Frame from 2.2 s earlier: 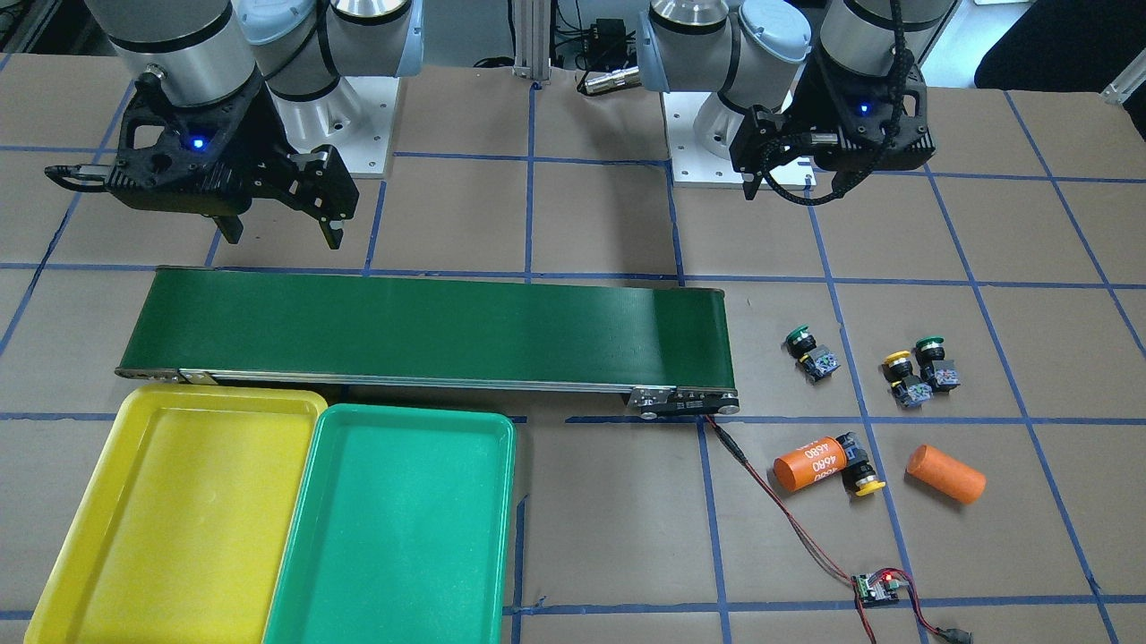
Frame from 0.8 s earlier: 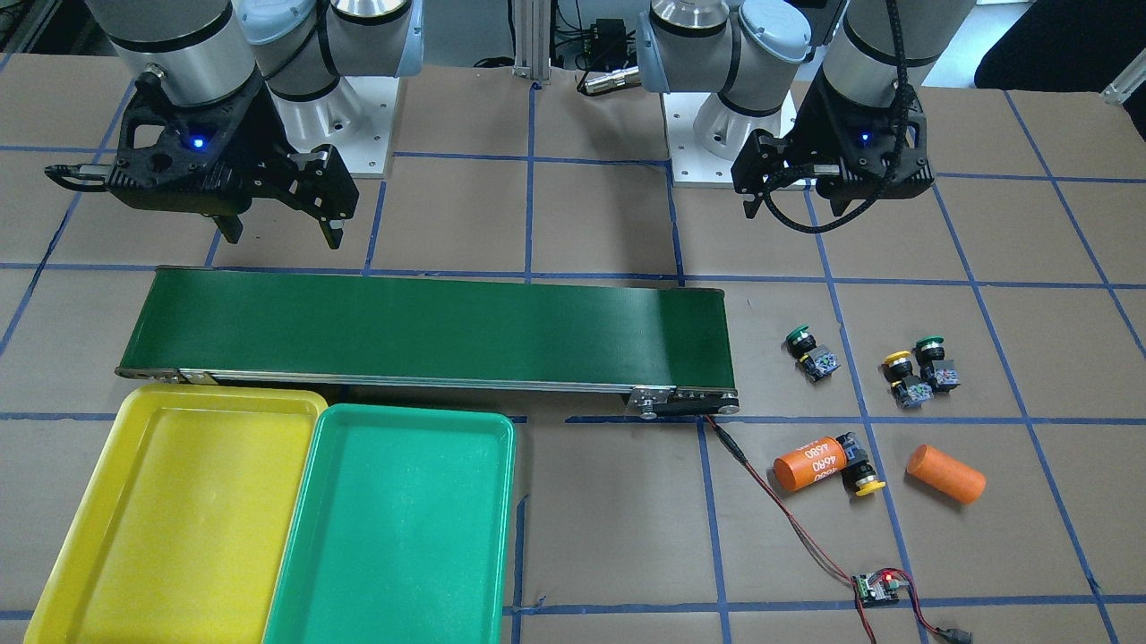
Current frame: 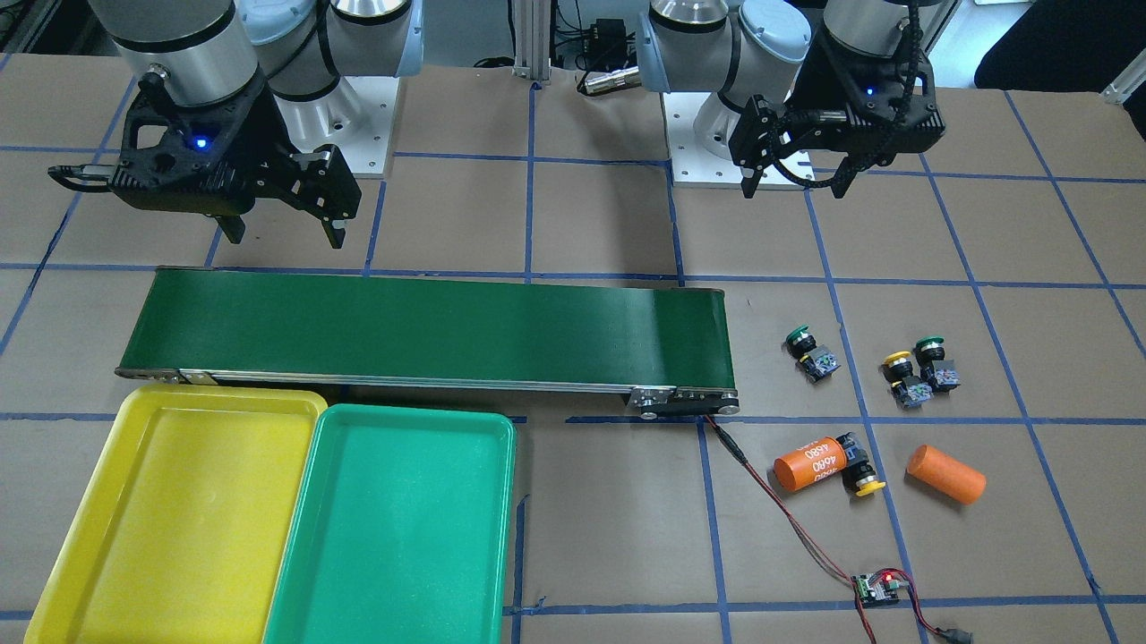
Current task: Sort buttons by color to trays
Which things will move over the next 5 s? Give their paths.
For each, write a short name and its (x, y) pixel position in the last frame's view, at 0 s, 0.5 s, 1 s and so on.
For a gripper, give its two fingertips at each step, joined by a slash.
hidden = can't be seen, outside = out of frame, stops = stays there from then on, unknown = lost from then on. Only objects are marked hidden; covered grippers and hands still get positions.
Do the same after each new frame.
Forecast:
robot's left gripper: (830, 195)/(749, 195) (822, 176)/(742, 175) (826, 173)/(746, 171) (869, 180)/(792, 184) (938, 228)/(864, 229) (968, 312)/(895, 306) (968, 385)/(898, 373) (977, 435)/(907, 413) (985, 461)/(917, 435) (982, 479)/(915, 451) (978, 482)/(912, 454)

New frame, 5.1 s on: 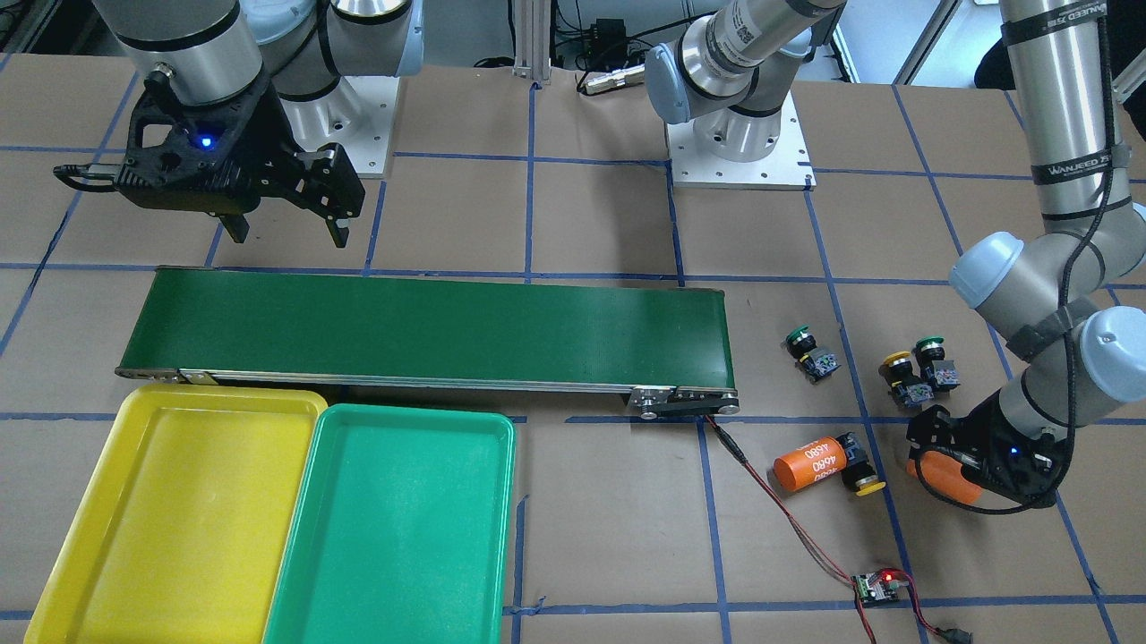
plain orange cylinder: (945, 474) (945, 474) (945, 474) (945, 474) (943, 460) (913, 423) (828, 378) (742, 333) (717, 326) (705, 327) (694, 328)
robot's left gripper: (978, 482)/(912, 455) (987, 486)/(921, 459) (986, 487)/(920, 459) (977, 489)/(916, 462) (972, 478)/(912, 453) (953, 420)/(892, 408) (860, 343)/(800, 340) (764, 324)/(704, 327) (731, 319)/(673, 320) (727, 324)/(669, 321) (721, 327)/(663, 322)

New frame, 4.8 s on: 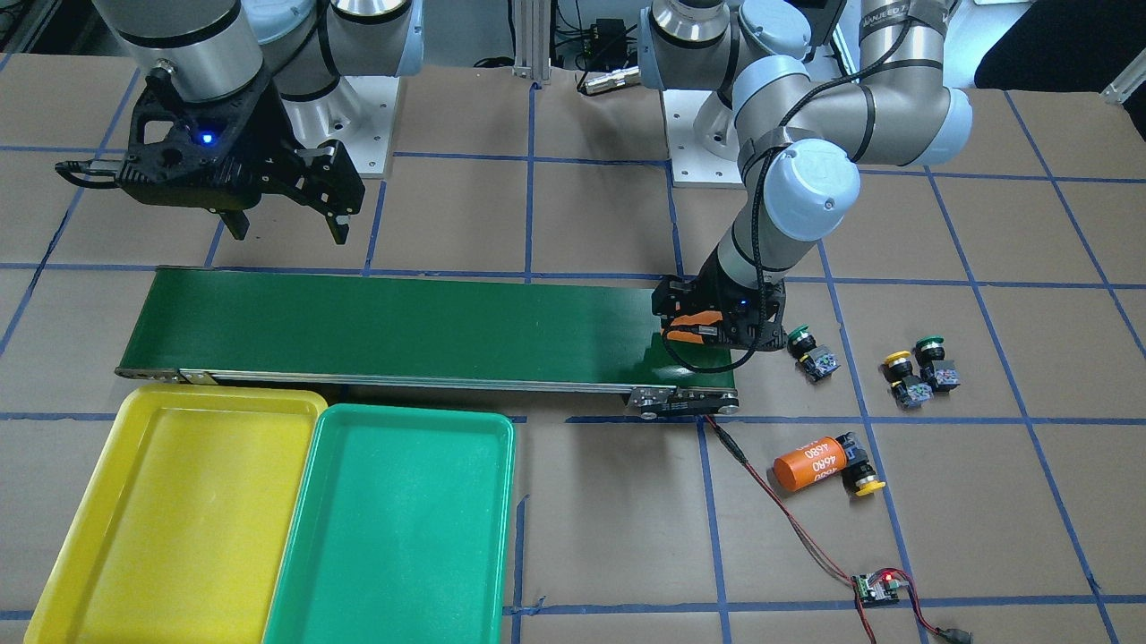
plain orange cylinder: (697, 327) (688, 329) (674, 332) (659, 333) (644, 333) (629, 333) (615, 333) (600, 333) (585, 332) (569, 332) (554, 331)
robot's left gripper: (723, 327)/(666, 323) (721, 326)/(659, 320) (735, 325)/(670, 319) (785, 346)/(718, 345) (834, 392)/(770, 399) (859, 426)/(800, 439) (858, 456)/(801, 471) (855, 459)/(800, 477) (853, 451)/(799, 472) stops

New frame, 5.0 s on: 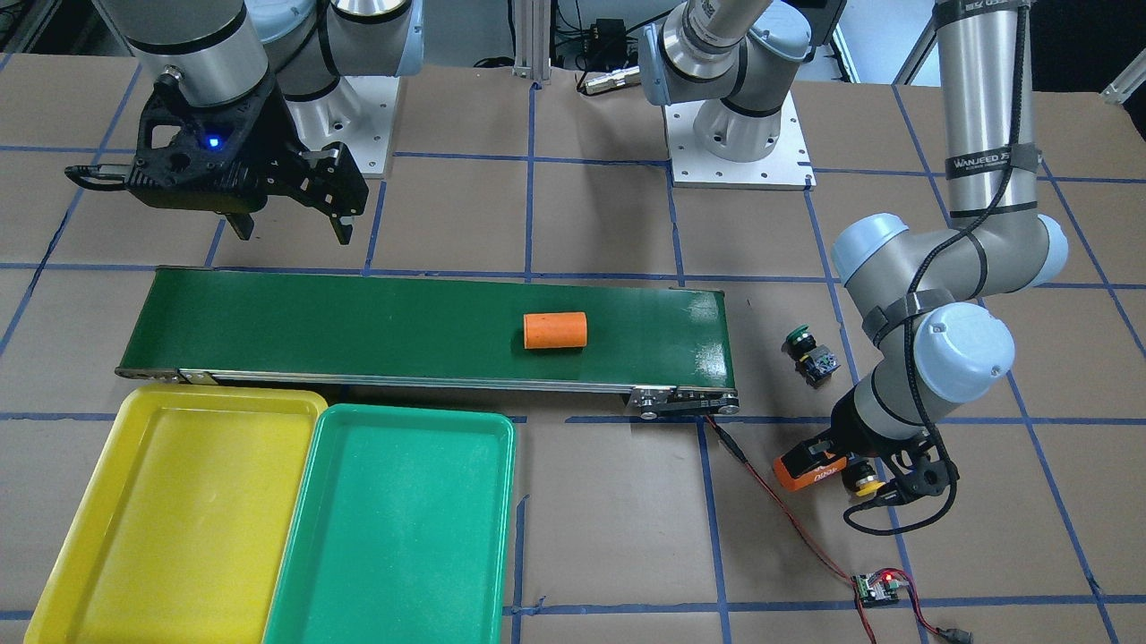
plain orange cylinder: (555, 331) (539, 329) (523, 329) (507, 329) (492, 328) (476, 327) (458, 327) (441, 327) (425, 326) (408, 326) (391, 325)
orange cylinder with white print: (809, 463) (809, 463) (808, 464) (806, 465) (806, 465) (806, 465) (802, 470) (778, 433) (751, 393) (724, 353) (707, 346)
robot's left gripper: (846, 447)/(793, 471) (843, 448)/(789, 471) (841, 448)/(787, 472) (843, 448)/(788, 471) (839, 450)/(785, 473) (837, 451)/(783, 474) (829, 457)/(780, 478) (829, 453)/(778, 472) (792, 401)/(734, 410) (752, 352)/(693, 353) (736, 346)/(678, 345)

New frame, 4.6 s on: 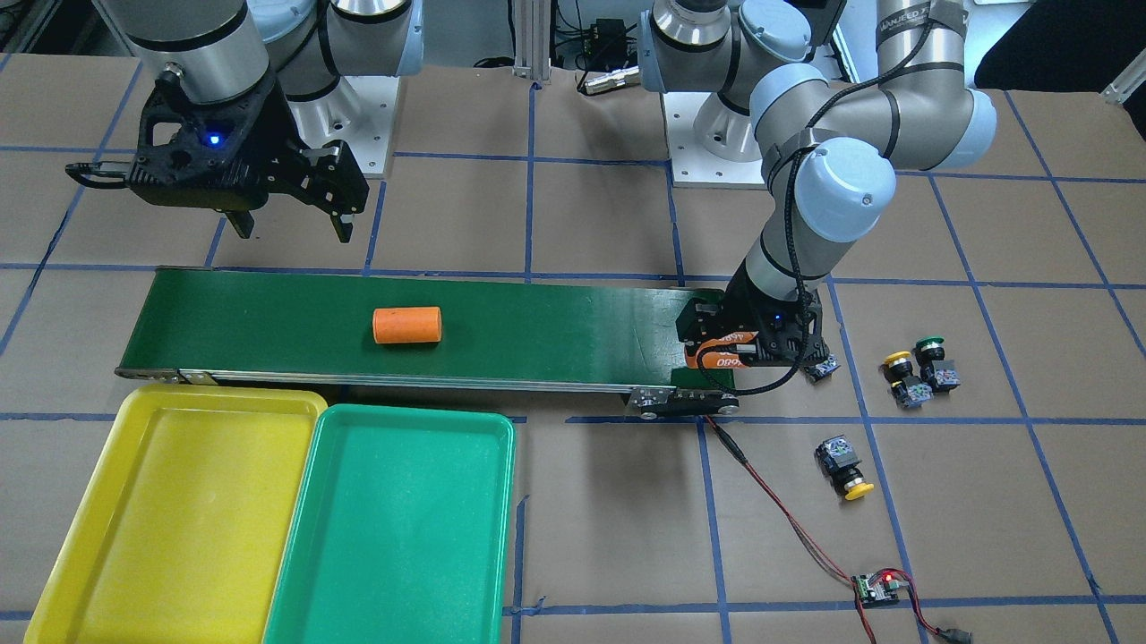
plain orange cylinder: (406, 326) (389, 325) (371, 324) (355, 323) (339, 322) (322, 322) (306, 321) (289, 320) (272, 320) (256, 320) (240, 318)
orange cylinder with white print: (722, 349) (706, 345) (690, 342) (674, 341) (658, 340) (641, 340) (625, 340) (609, 340) (593, 339) (577, 338) (561, 337)
yellow push button: (845, 467) (845, 467) (845, 467) (845, 467) (845, 467) (845, 467) (846, 467) (847, 467) (846, 462) (822, 436) (771, 388)
robot's left gripper: (750, 350)/(691, 350) (735, 346)/(677, 345) (724, 339)/(661, 335) (740, 330)/(673, 327) (846, 346)/(782, 357) (887, 390)/(823, 401) (887, 441)/(827, 455) (867, 459)/(813, 473) (843, 456)/(819, 462) (837, 412)/(811, 417) (754, 337)/(727, 337)

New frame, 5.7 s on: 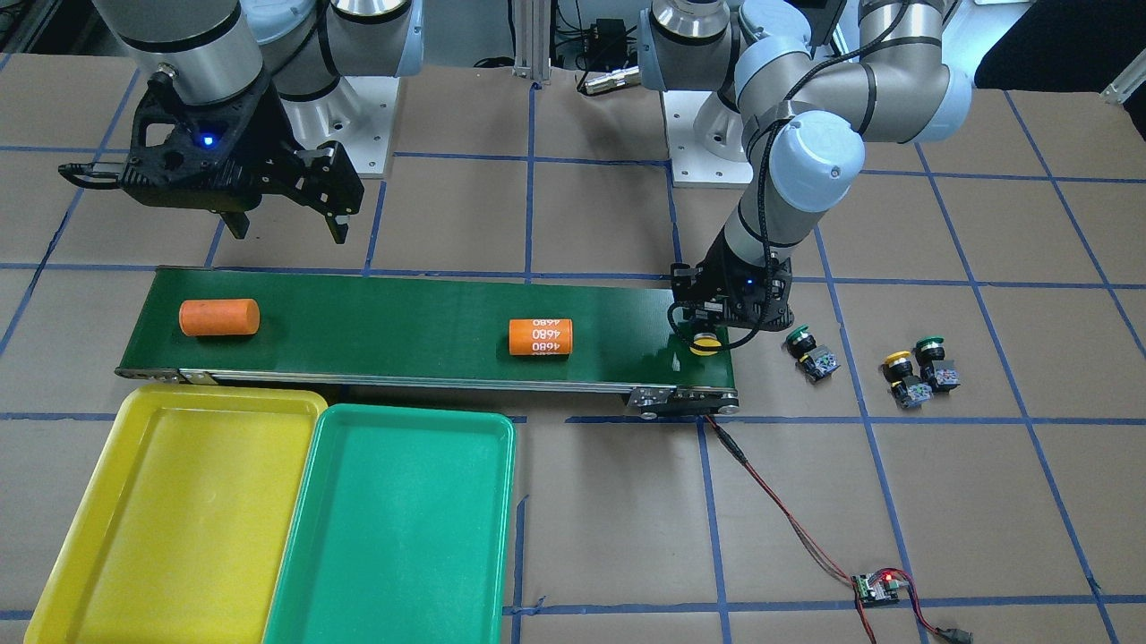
plain orange cylinder: (218, 317) (203, 316) (187, 315) (169, 315) (149, 314) (129, 313) (101, 321) (66, 336) (50, 343) stops
orange cylinder with white print: (541, 336) (525, 336) (509, 336) (493, 336) (476, 335) (460, 335) (443, 334) (426, 333) (410, 332) (393, 331) (381, 331)
yellow push button: (704, 324) (694, 330) (685, 337) (673, 340) (657, 339) (642, 338) (626, 338) (611, 338) (594, 338) (577, 337) (566, 336)
robot's left gripper: (713, 317)/(686, 314) (711, 326)/(684, 324) (727, 329)/(673, 323) (784, 313)/(717, 311) (865, 316)/(799, 321) (873, 332)/(816, 342) (855, 344)/(801, 356) (842, 353)/(791, 364) (827, 362)/(803, 368) (839, 366)/(814, 370) (784, 352)/(755, 351)

